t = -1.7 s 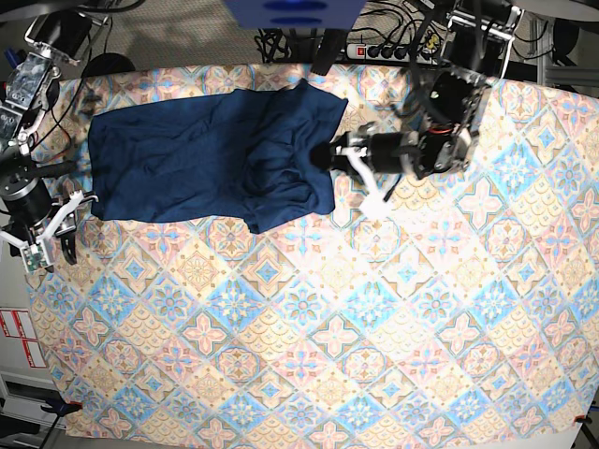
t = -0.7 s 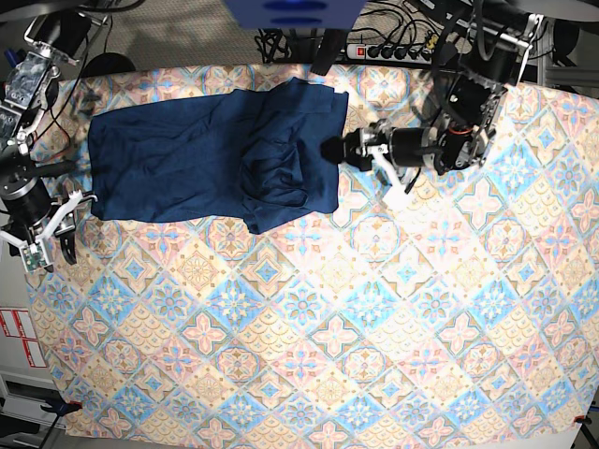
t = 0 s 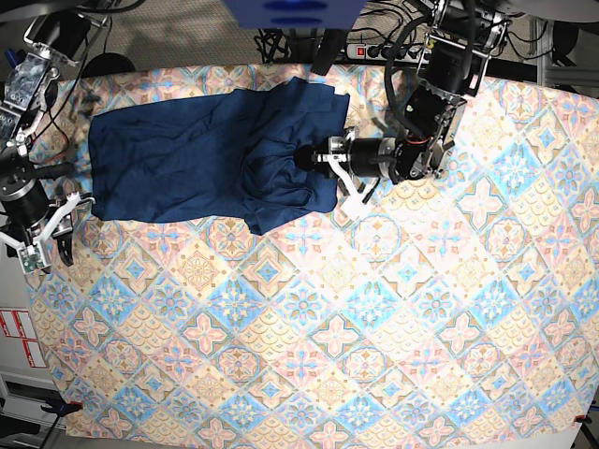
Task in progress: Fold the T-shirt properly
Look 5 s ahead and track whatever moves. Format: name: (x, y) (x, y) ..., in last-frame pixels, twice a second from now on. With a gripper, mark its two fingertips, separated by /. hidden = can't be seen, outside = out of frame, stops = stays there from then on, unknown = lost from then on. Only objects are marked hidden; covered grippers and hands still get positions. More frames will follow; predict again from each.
navy blue T-shirt: (218, 157) (248, 154) (284, 155) (293, 155) (294, 155) (297, 155) (301, 154) (305, 154) (295, 158) (280, 165) (294, 159)
robot's left gripper: (294, 147)/(291, 148) (332, 158)/(329, 158) (379, 163)/(375, 163) (381, 154)/(378, 153) (382, 152)/(378, 151) (381, 150)/(378, 150) (381, 150)/(378, 150) (379, 150)/(376, 150) (374, 151)/(370, 150) (345, 155)/(342, 155) (336, 146)/(332, 146)
robot's right gripper: (68, 251)/(49, 257) (68, 250)/(50, 256) (118, 201)/(101, 211) (144, 152)/(123, 166) (171, 154)/(154, 159) (177, 155)/(160, 158) (218, 154)/(202, 159) (238, 150)/(222, 156) (245, 153)/(241, 154) (199, 192)/(197, 192) (208, 194)/(205, 195)

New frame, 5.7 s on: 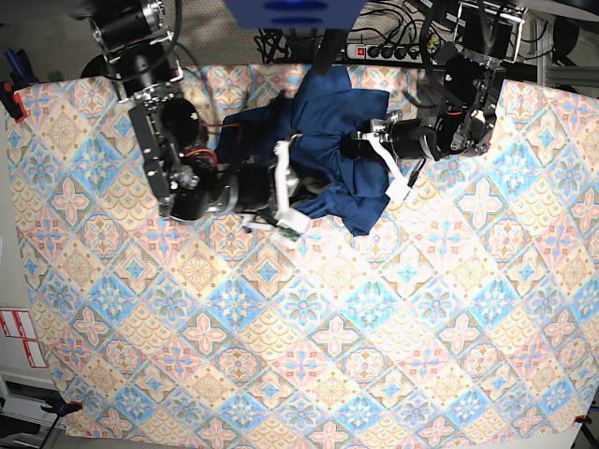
navy blue T-shirt: (314, 151) (323, 147) (322, 150) (320, 152) (320, 152) (320, 152) (326, 152) stops
robot's left gripper: (345, 145)/(342, 144) (346, 145)/(342, 144) (347, 140)/(343, 139) (352, 134)/(341, 134) (365, 137)/(353, 134) (376, 128)/(365, 125) (393, 133)/(380, 129) (402, 130)/(389, 126) (396, 120)/(378, 113) (441, 116)/(414, 114) (445, 120)/(418, 118)
robot's right gripper: (319, 172)/(317, 175) (373, 165)/(372, 168) (340, 200)/(330, 216) (234, 194)/(221, 206) (236, 165)/(223, 177) (240, 149)/(234, 155) (265, 175)/(263, 178) (308, 164)/(307, 168) (265, 149)/(254, 165) (262, 149)/(251, 164) (264, 132)/(252, 145)

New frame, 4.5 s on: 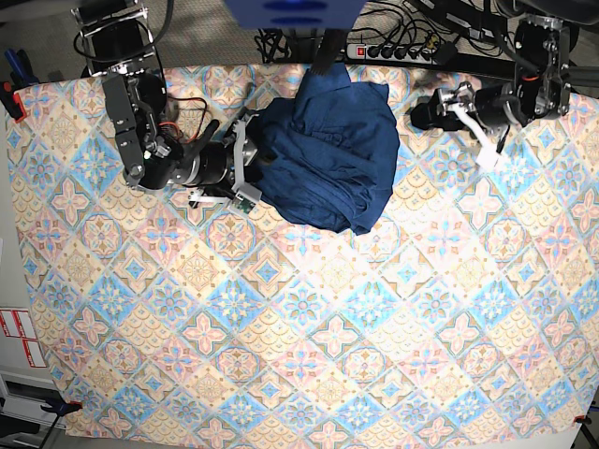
robot's left gripper: (441, 116)/(414, 114) (445, 120)/(418, 118) (445, 123)/(418, 121) (446, 126)/(418, 124) (446, 126)/(419, 124) (446, 126)/(419, 124) (446, 129)/(419, 127) (447, 131)/(420, 129) (447, 132)/(420, 129) (447, 139)/(419, 137) (434, 154)/(407, 151)
robot's right gripper: (262, 149)/(251, 164) (264, 132)/(252, 145) (273, 142)/(271, 146) (306, 145)/(304, 149) (265, 155)/(252, 175) (287, 159)/(274, 177) (285, 155)/(282, 158) (315, 162)/(313, 167) (362, 152)/(362, 157) (372, 127)/(374, 133) (329, 174)/(327, 196)

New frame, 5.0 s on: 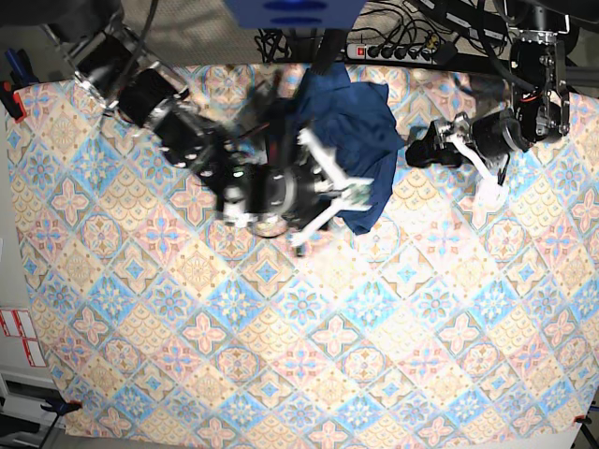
robot's left gripper: (434, 154)/(407, 151) (394, 223)/(368, 221) (341, 221)/(310, 209) (343, 203)/(342, 202) (380, 177)/(379, 176) (409, 199)/(393, 192) (370, 184)/(356, 177) (333, 117)/(323, 106) (344, 106)/(335, 94) (361, 93)/(351, 81) (393, 113)/(382, 102)
robot's right gripper: (329, 174)/(327, 196) (253, 178)/(242, 197) (236, 174)/(223, 191) (234, 178)/(221, 195) (242, 179)/(229, 195) (267, 153)/(257, 170) (302, 168)/(299, 176) (294, 134)/(292, 141) (268, 182)/(265, 188) (302, 194)/(299, 200) (271, 172)/(268, 178)

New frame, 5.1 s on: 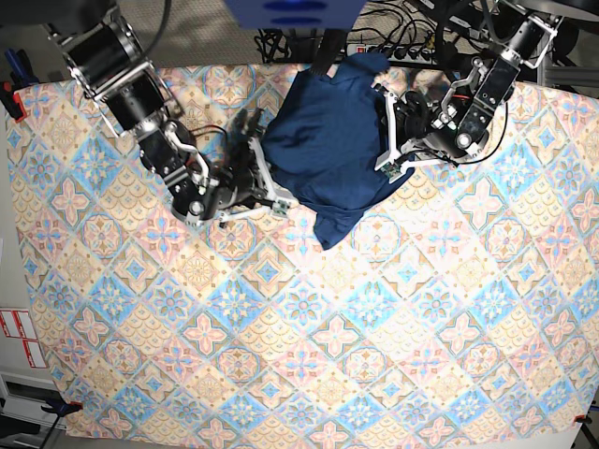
navy blue T-shirt: (336, 145) (330, 158) (324, 171) (321, 176) (320, 176) (282, 189) (219, 214) (155, 238) stops
robot's left gripper: (400, 125)/(390, 115) (381, 174)/(372, 163) (389, 211)/(378, 201) (482, 181)/(468, 184) (500, 163)/(488, 168) (499, 168)/(488, 173) (500, 173)/(488, 178) (489, 172)/(478, 177) (485, 142)/(472, 144) (481, 77)/(476, 77) (448, 14)/(447, 14)
robot's right gripper: (259, 162)/(256, 168) (251, 155)/(248, 162) (245, 155)/(242, 162) (332, 152)/(330, 160) (358, 130)/(356, 137) (316, 177)/(312, 181) (219, 218)/(215, 221) (170, 263)/(165, 267) (120, 185)/(115, 187) (93, 78)/(91, 79) outside

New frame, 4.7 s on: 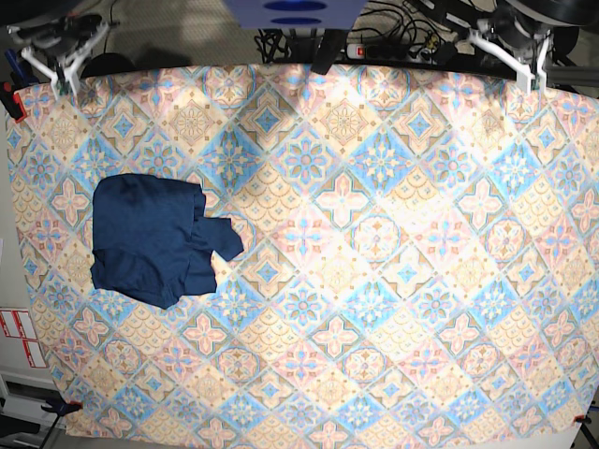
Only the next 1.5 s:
robot's left gripper: (477, 47)/(474, 47) outside outside (401, 9)/(400, 9)
robot's right gripper: (87, 40)/(85, 41) outside outside outside

